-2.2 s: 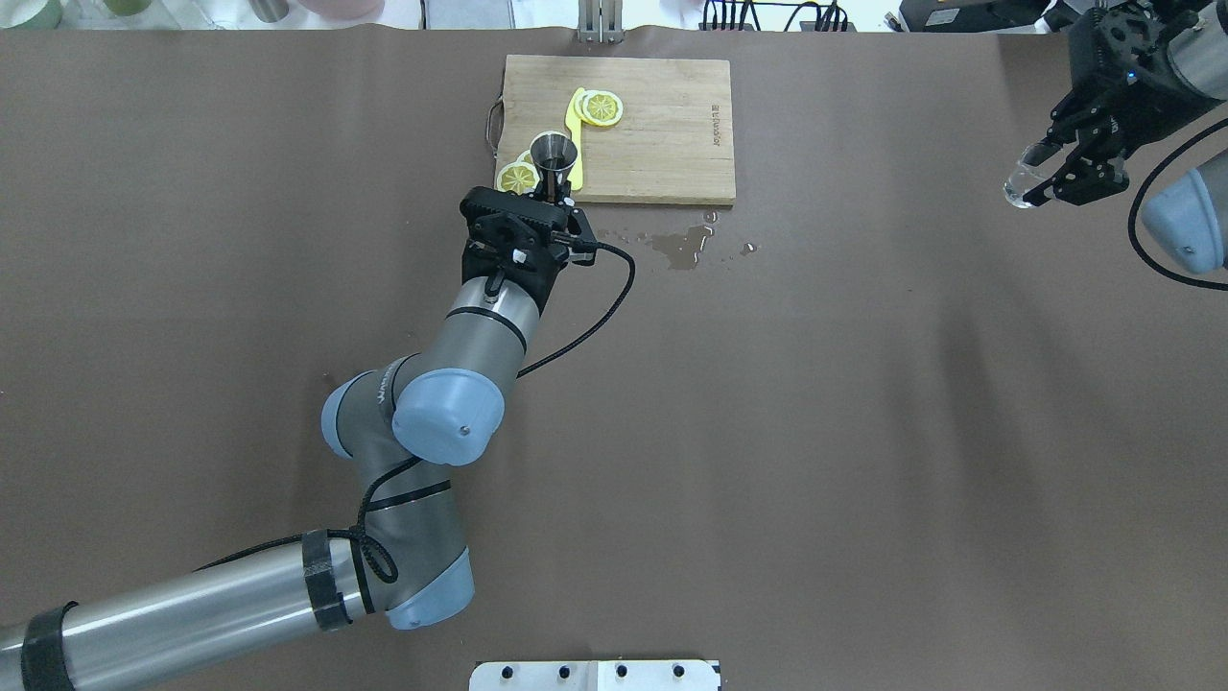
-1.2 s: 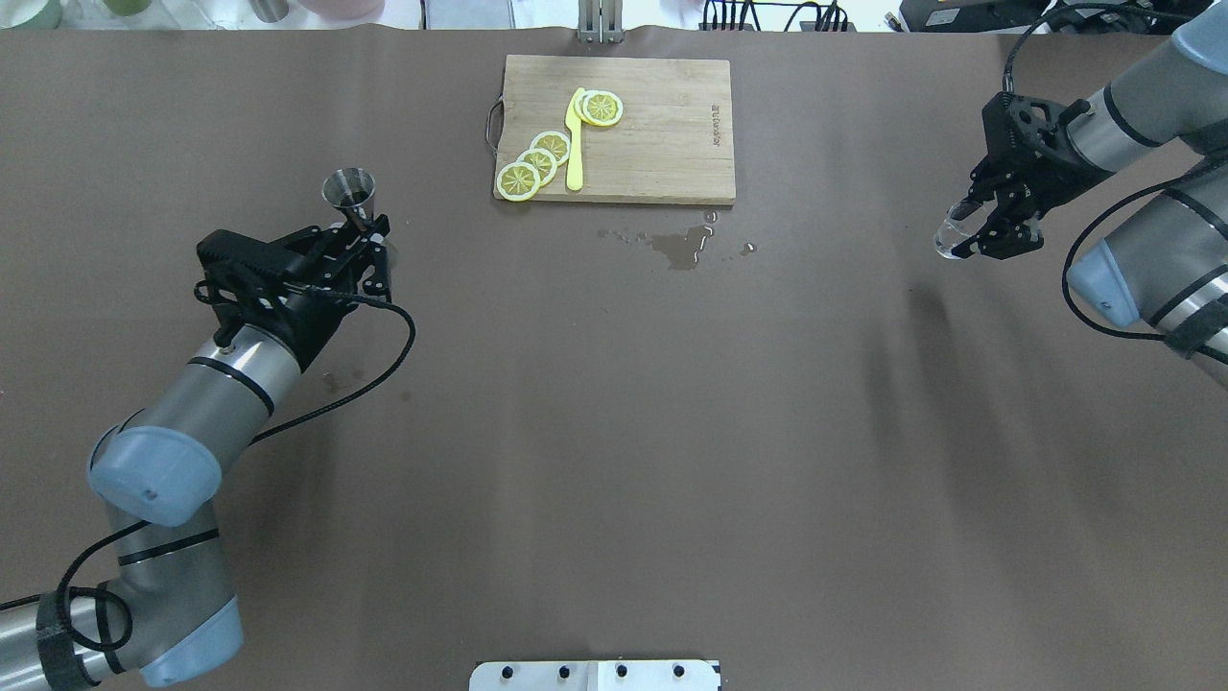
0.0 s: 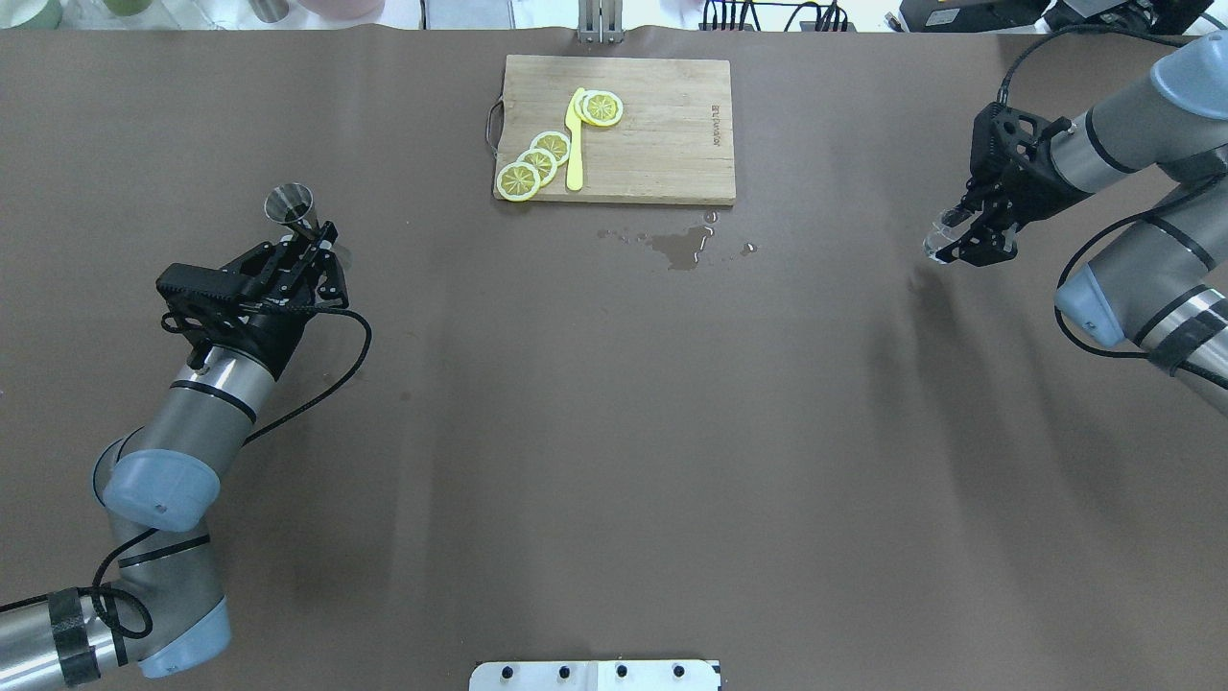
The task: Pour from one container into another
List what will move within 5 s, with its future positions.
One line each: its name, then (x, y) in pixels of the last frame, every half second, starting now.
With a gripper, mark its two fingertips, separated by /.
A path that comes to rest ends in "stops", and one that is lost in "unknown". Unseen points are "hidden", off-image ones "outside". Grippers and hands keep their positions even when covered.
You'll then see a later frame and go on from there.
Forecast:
metal double-cone jigger: (307, 228) (313, 231) (317, 232) (319, 233) (321, 245) (325, 255) (332, 256) (338, 256) (343, 257) (348, 258) (354, 260)
small clear glass: (944, 238) (936, 244) (925, 264) (906, 310) (883, 345) (878, 354) stops
robot's left gripper: (315, 223)/(332, 226) (321, 226)/(337, 228) (325, 224)/(342, 227) (327, 225)/(344, 228) (326, 238)/(343, 240) (330, 248)/(346, 251) (333, 248)/(350, 250) (342, 249)/(359, 250) (346, 249)/(362, 250) stops
robot's right gripper: (940, 255)/(944, 223) (928, 260)/(933, 228) (920, 277)/(925, 244) (901, 327)/(906, 291) (875, 359)/(882, 323) (868, 371)/(875, 335) (873, 381)/(883, 328) (917, 402)/(930, 338) (993, 368)/(1015, 308) (1073, 325)/(1113, 277) (1118, 307)/(1176, 282)

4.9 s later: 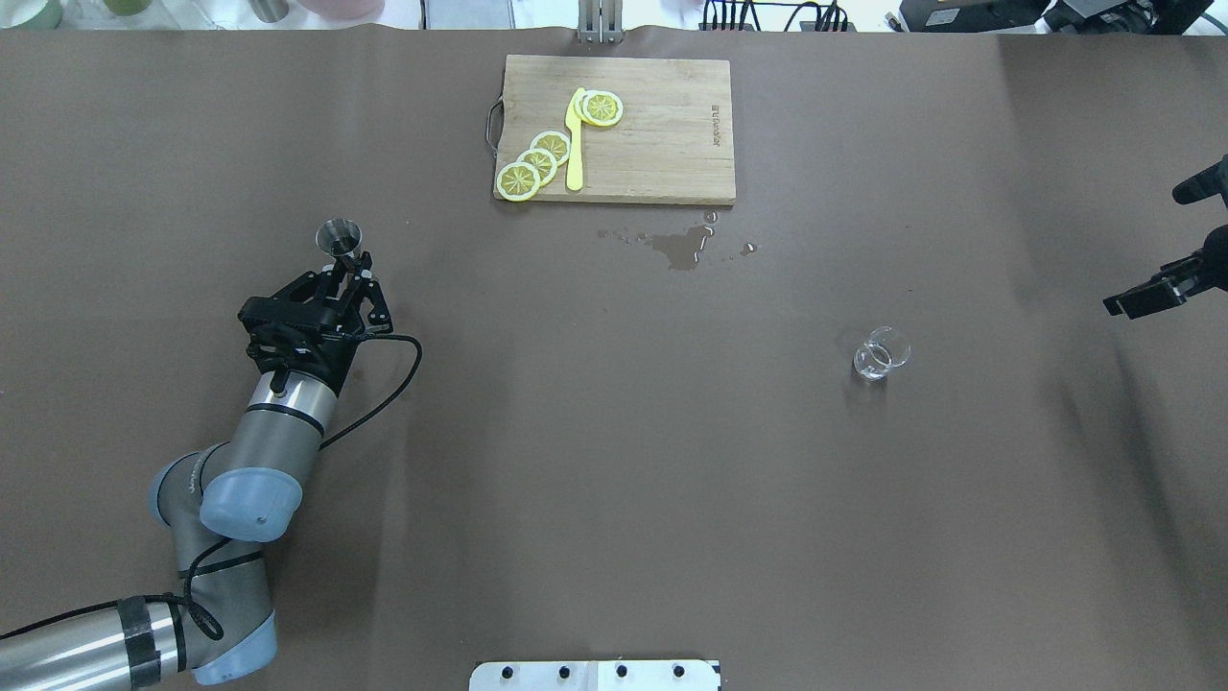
robot's left gripper: (351, 252)/(367, 254) (355, 257)/(371, 260) (357, 258)/(373, 261) (356, 258)/(373, 262) (354, 259)/(371, 262) (343, 259)/(377, 266) (339, 259)/(381, 267) (318, 262)/(389, 275) (291, 284)/(364, 298) (289, 336)/(366, 351) (283, 321)/(365, 341)
robot's right gripper: (1108, 306)/(1162, 275) (1149, 309)/(1216, 299) (1217, 312)/outside outside outside (1226, 343)/outside (1219, 326)/outside outside (1226, 315)/outside outside outside

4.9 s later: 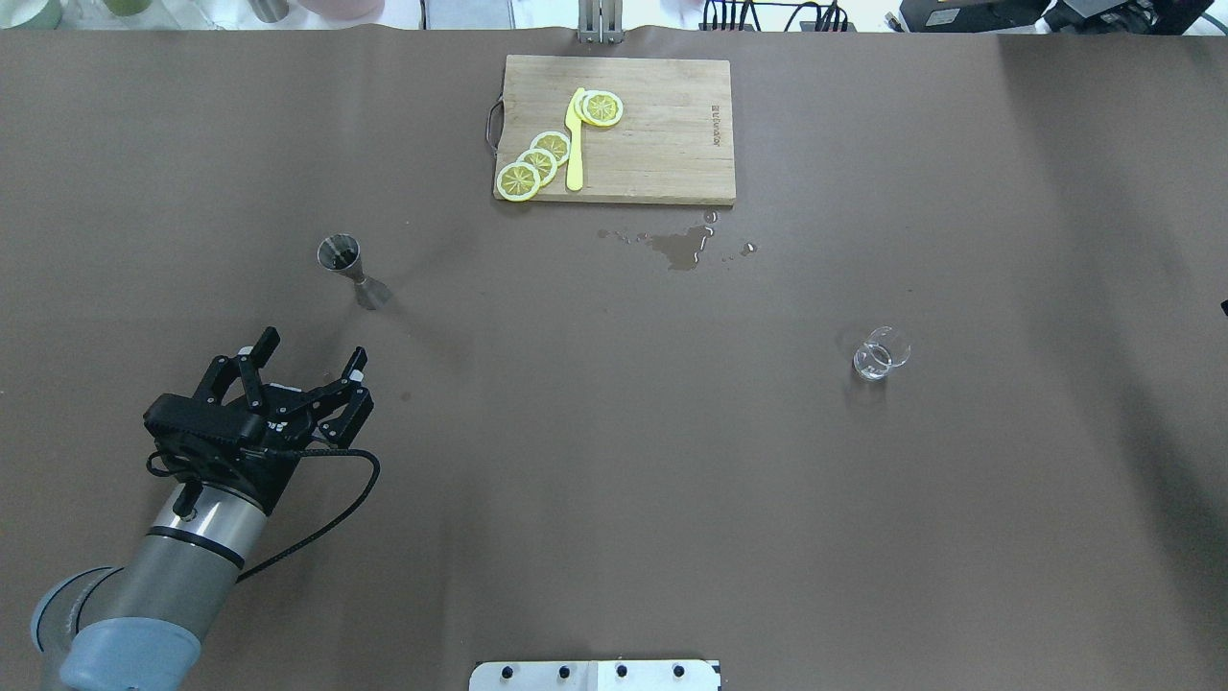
robot's left gripper: (280, 329)/(361, 348) (286, 267)/(373, 290) (277, 192)/(367, 218) (186, 138)/(280, 164) (59, 138)/(150, 160) outside/(4, 167) outside outside outside stops

